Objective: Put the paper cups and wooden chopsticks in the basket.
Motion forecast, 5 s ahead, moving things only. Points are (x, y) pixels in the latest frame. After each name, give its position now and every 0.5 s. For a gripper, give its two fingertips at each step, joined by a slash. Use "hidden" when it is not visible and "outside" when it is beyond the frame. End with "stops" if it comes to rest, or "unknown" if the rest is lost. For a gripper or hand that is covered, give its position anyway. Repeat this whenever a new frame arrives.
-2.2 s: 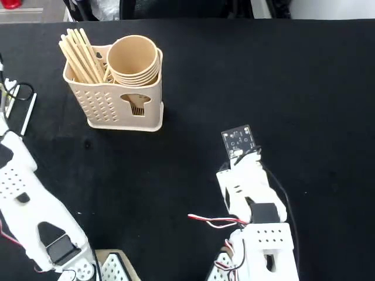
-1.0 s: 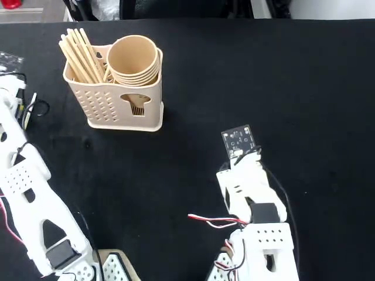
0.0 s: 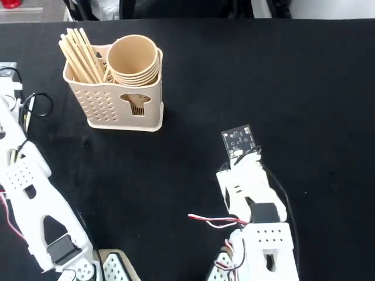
wooden chopstick: (15, 125) (10, 130) (6, 135) (3, 131) (16, 70) (37, 35) (53, 35) (77, 73) stops
left gripper: (12, 118)/(17, 118) (7, 115)/(12, 115) (2, 111)/(8, 111) outside (0, 12)/(0, 10) (18, 18)/(20, 15) (45, 32)/(50, 29) (45, 52)/(73, 44) (5, 105)/(25, 101) (15, 115)/(33, 113) (24, 118)/(36, 118)

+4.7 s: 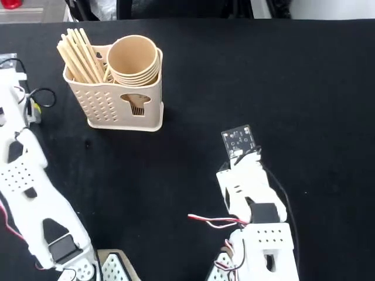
wooden chopstick: (26, 133) (31, 133) (17, 143) (1, 158) hidden (16, 89) (49, 63) (57, 42) (53, 29) (66, 36) (72, 46)
left gripper: (19, 118)/(36, 118) (28, 118)/(36, 118) (25, 116)/(30, 116) outside outside (10, 66)/(12, 62) (36, 47)/(41, 44) (36, 22)/(42, 21) (25, 3)/(32, 2) (48, 17)/(58, 14) (47, 43)/(59, 40)

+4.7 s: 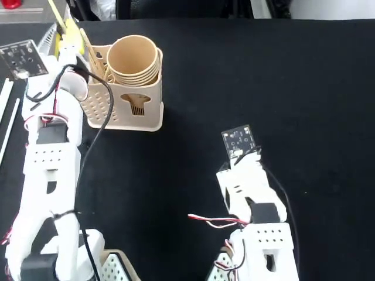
wooden chopstick: (71, 38) (73, 51) (74, 65) (76, 76) stops
left gripper: (57, 23)/(68, 19) (40, 57)/(53, 55) (23, 91)/(38, 91) (9, 118)/(26, 120) (9, 118)/(24, 120) (9, 118)/(21, 121) (12, 119)/(20, 121) (14, 120)/(19, 122) (5, 116)/(10, 117) (8, 102)/(13, 102) (3, 59)/(5, 57)

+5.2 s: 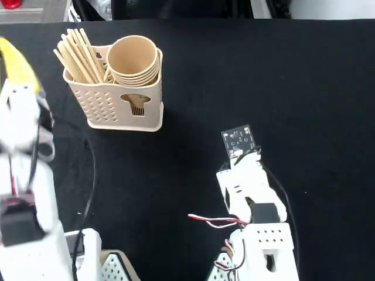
wooden chopstick: hidden hidden hidden hidden (1, 111) (1, 111) (1, 111) (1, 111) (8, 118) (28, 122) (35, 126)
wooden chopstick: hidden hidden hidden hidden (2, 114) (2, 114) (2, 114) (2, 114) (10, 120) (30, 123) (37, 126)
wooden chopstick: hidden hidden hidden hidden (1, 102) (1, 102) (1, 102) (1, 102) (6, 117) (25, 122) (30, 127)
left gripper: (0, 39)/(1, 37) (12, 35)/(21, 31) (24, 31)/(41, 25) (33, 28)/(57, 20) outside (0, 116)/(0, 110) (0, 122)/(0, 119) (0, 122)/(1, 120) (3, 122)/(10, 120) (16, 120)/(26, 119) (26, 116)/(36, 118)

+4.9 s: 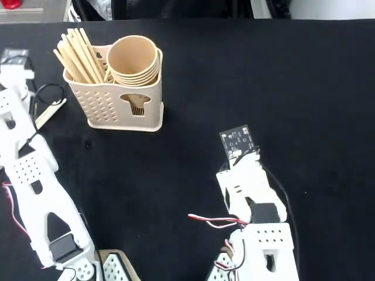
wooden chopstick: (35, 126) (35, 126) (35, 126) (34, 126) (35, 126) (33, 126) (23, 124) (8, 109) (2, 86) (26, 78) (45, 83)
wooden chopstick: (30, 127) (29, 128) (29, 128) (28, 127) hidden hidden hidden (17, 128) (7, 128) hidden hidden
left gripper: (25, 116)/(34, 117) (31, 114)/(44, 122) (35, 119)/(45, 126) (34, 121)/(42, 126) (36, 121)/(42, 125) (33, 119)/(39, 121) (21, 110)/(26, 110) (6, 89)/(7, 87) outside (20, 40)/(26, 37) (23, 40)/(29, 37)

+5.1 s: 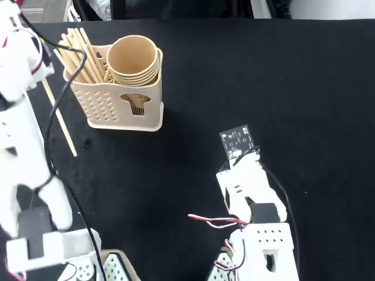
wooden chopstick: (46, 84) (50, 57) (77, 23) (87, 45) (92, 56) stops
wooden chopstick: hidden hidden hidden hidden (38, 129) (38, 129) (40, 128) (41, 125) (24, 119) (23, 120) (17, 74)
left gripper: (25, 40)/(30, 37) (19, 15)/(26, 10) (42, 0)/(50, 0) (46, 22)/(71, 14) (19, 60)/(35, 51) (7, 95)/(19, 88) (24, 109)/(34, 104) (26, 105)/(31, 102) (4, 93)/(9, 90) (4, 91)/(9, 89) (2, 45)/(4, 44)

